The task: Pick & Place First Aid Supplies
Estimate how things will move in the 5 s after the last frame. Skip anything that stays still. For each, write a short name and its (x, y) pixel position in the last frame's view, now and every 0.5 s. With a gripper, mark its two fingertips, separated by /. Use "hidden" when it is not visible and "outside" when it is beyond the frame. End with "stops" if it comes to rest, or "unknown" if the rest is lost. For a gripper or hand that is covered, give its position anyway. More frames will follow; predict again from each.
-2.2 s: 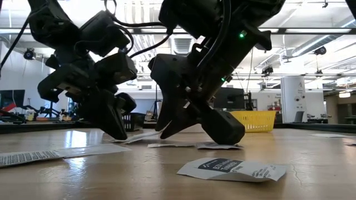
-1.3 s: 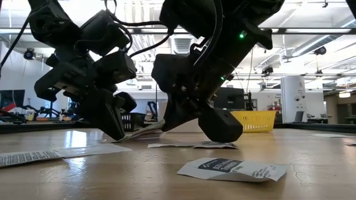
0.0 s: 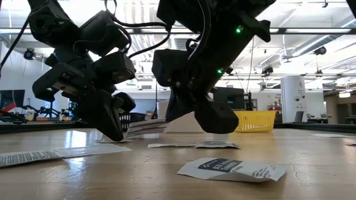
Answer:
red-printed bandage packet: (146, 128) (160, 122) (167, 79) (183, 79) hidden hidden hidden hidden hidden hidden hidden
robot's left gripper: (117, 140)/(117, 140) (114, 124)/(114, 123) (117, 92)/(117, 92) (116, 96)/(116, 96) (116, 96)/(116, 96) (116, 97)/(116, 97) (116, 97)/(115, 97) (127, 87)/(127, 87) (139, 102)/(139, 102) (147, 123)/(147, 123) (142, 134)/(142, 134)
robot's right gripper: (168, 119)/(168, 119) (179, 108)/(179, 108) (181, 62)/(181, 62) (186, 60)/(186, 60) (184, 71)/(184, 71) (185, 76)/(186, 75) (211, 56)/(211, 55) (209, 68)/(209, 68) (186, 70)/(186, 70) (172, 85)/(172, 85) (154, 117)/(154, 117)

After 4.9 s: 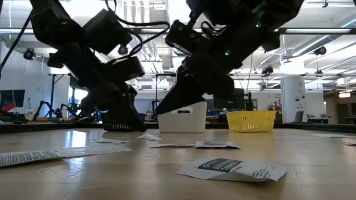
small white bandage strip: (150, 137) (154, 137) (156, 137) (159, 137) (165, 138) (168, 138) (168, 138) (167, 138) stops
white sachet with dark label: (217, 144) (217, 144) (217, 144) (217, 144) (217, 144) (215, 144) (213, 144) (213, 144) (212, 144) (209, 143) (208, 143)
robot's left gripper: (144, 129)/(144, 129) (144, 137)/(144, 137) (143, 139)/(143, 139) (142, 139)/(142, 139) (153, 138)/(153, 138) (155, 140)/(155, 140) (154, 139)/(154, 139) (152, 140)/(152, 140) stops
robot's right gripper: (157, 112)/(157, 112) (158, 125)/(158, 125) (170, 131)/(169, 129) (174, 138)/(171, 133) (174, 140)/(170, 135) (176, 132)/(174, 129) (174, 128)/(174, 127) (174, 128)/(171, 124) (177, 140)/(173, 135) (176, 142)/(173, 136) (172, 140)/(172, 140)

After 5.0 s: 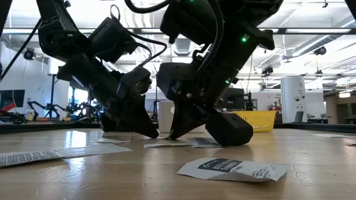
small white bandage strip: (165, 136) (166, 137) (175, 135) (205, 110) (234, 86) (242, 78) (245, 97) (250, 108) hidden hidden hidden
robot's left gripper: (152, 141)/(152, 141) (156, 138)/(157, 136) (145, 121)/(147, 117) (137, 105)/(138, 101) (135, 105)/(136, 102) (135, 105)/(136, 101) (135, 106)/(136, 103) (134, 108)/(135, 105) (131, 109)/(130, 105) (120, 107)/(115, 102) (106, 85)/(94, 74)
robot's right gripper: (172, 140)/(172, 140) (172, 138)/(172, 138) (183, 135)/(183, 135) (212, 103)/(212, 103) (241, 79)/(241, 79) (247, 75)/(247, 75) (248, 93)/(248, 93) (243, 100)/(245, 100) (230, 84)/(235, 86) (226, 58)/(227, 59) (233, 30)/(233, 32)

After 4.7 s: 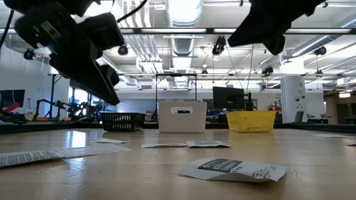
white wipe packet with black print: (25, 158) (25, 158) (25, 158) (25, 158) (29, 153) (32, 151) stops
BZK towelette packet: (232, 169) (232, 169) (232, 169) (232, 169) (232, 169) (232, 166) (232, 161) (228, 157) (221, 166) stops
robot's left gripper: (116, 103)/(109, 96) (83, 82)/(66, 67) outside (9, 129)/outside (24, 155)/outside (22, 159)/outside (21, 159)/outside (25, 158)/(8, 151) (26, 158)/(10, 152) (26, 158)/(13, 151) (27, 158)/(15, 149)
robot's right gripper: (228, 44)/(229, 46) (224, 34)/(224, 36) (167, 23)/(168, 25) (104, 45)/(106, 48) (44, 47)/(49, 50) (33, 88)/(41, 83) (62, 130)/(61, 107) (65, 135)/(64, 115) (51, 74)/(50, 61) (62, 140)/(50, 119) (74, 153)/(62, 134)

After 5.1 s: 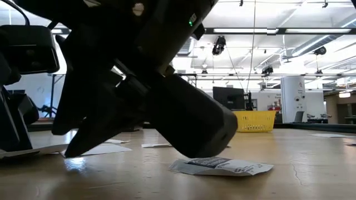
white wipe packet with black print: (34, 151) (39, 137) (44, 124) (49, 110) (111, 62) (152, 54) (145, 54) (137, 54) (132, 54) (130, 58) (123, 67)
robot's left gripper: (27, 157)/(17, 148) (34, 150)/(25, 138) (40, 139)/(27, 126) (57, 88)/(45, 73) (76, 42)/(61, 31) (100, 44)/(93, 43) (127, 60)/(125, 60) (131, 57)/(127, 58) (130, 57)/(129, 57) (128, 61)/(128, 61) (122, 70)/(122, 70)
robot's right gripper: (73, 151)/(63, 133) (67, 145)/(61, 133) (59, 137)/(58, 137) (74, 100)/(74, 100) (128, 55)/(128, 55) (163, 47)/(163, 47) (155, 47)/(155, 47) (146, 54)/(146, 54) (142, 49)/(142, 49) (142, 49)/(142, 50) (177, 47)/(178, 46)

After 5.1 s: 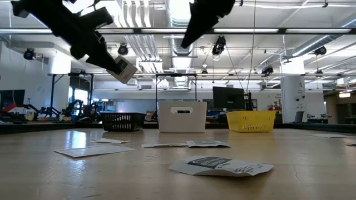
white wipe packet with black print: (122, 69) (125, 81) (127, 94) (126, 108) (123, 112) hidden hidden hidden hidden hidden hidden
robot's left gripper: (121, 70)/(121, 70) (119, 84)/(119, 84) (128, 93)/(128, 93) (127, 105)/(127, 105) (126, 98)/(129, 98) (131, 88)/(135, 88) (136, 77)/(140, 76) (148, 64)/(149, 61) (134, 37)/(128, 30) (123, 47)/(115, 40) (133, 85)/(131, 84)
robot's right gripper: (184, 47)/(185, 46) (216, 71)/(216, 70) (239, 95)/(239, 95) (242, 85)/(242, 85) (244, 83)/(244, 83) (241, 81)/(241, 81) (252, 81)/(252, 81) (281, 86)/(281, 86) (265, 94)/(265, 94) (226, 69)/(226, 69) (202, 61)/(202, 61)

